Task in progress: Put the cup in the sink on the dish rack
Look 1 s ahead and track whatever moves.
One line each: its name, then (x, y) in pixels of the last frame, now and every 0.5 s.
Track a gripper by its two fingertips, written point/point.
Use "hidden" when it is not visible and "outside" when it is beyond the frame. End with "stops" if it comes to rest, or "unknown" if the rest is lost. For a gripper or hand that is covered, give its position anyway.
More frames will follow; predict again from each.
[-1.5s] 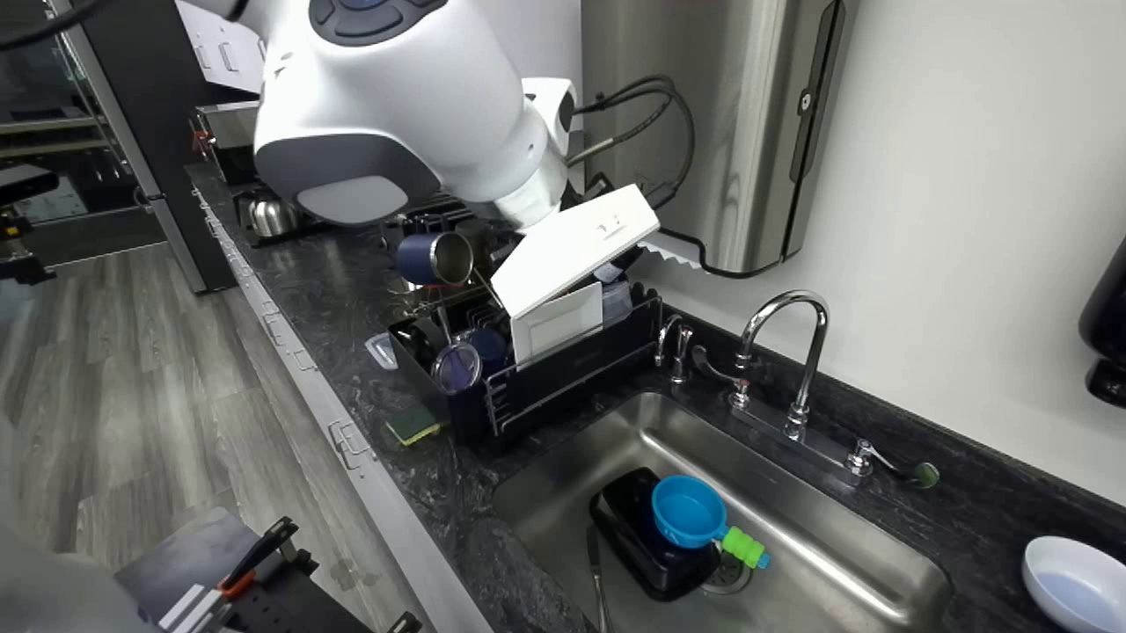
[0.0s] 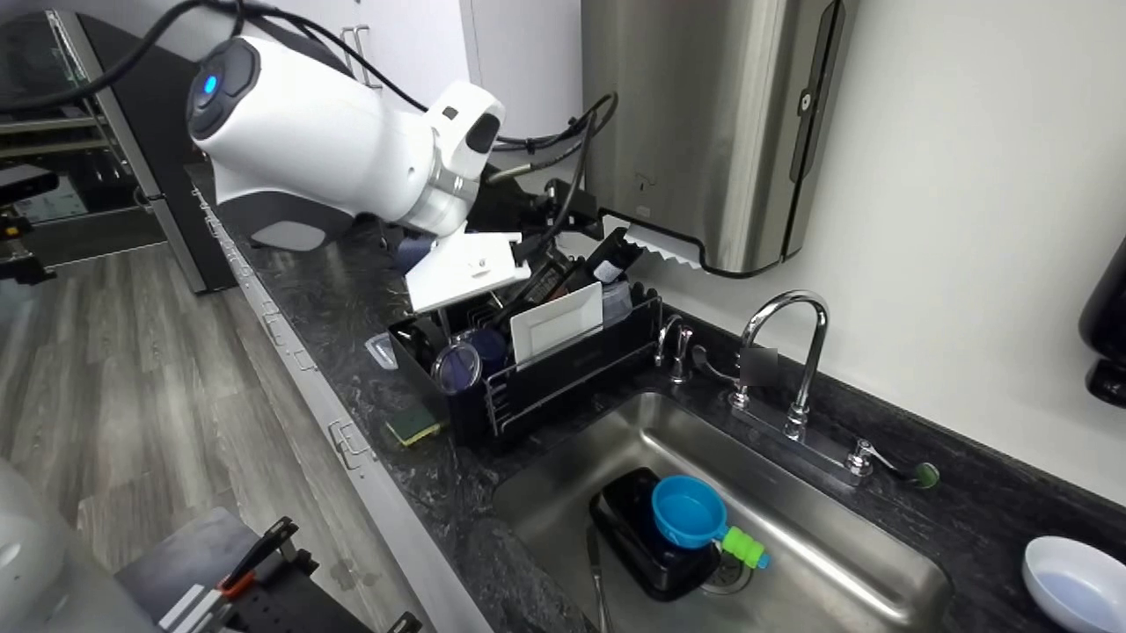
gripper: (599, 232)/(543, 255) (595, 303)/(536, 316) (583, 297)/(521, 311)

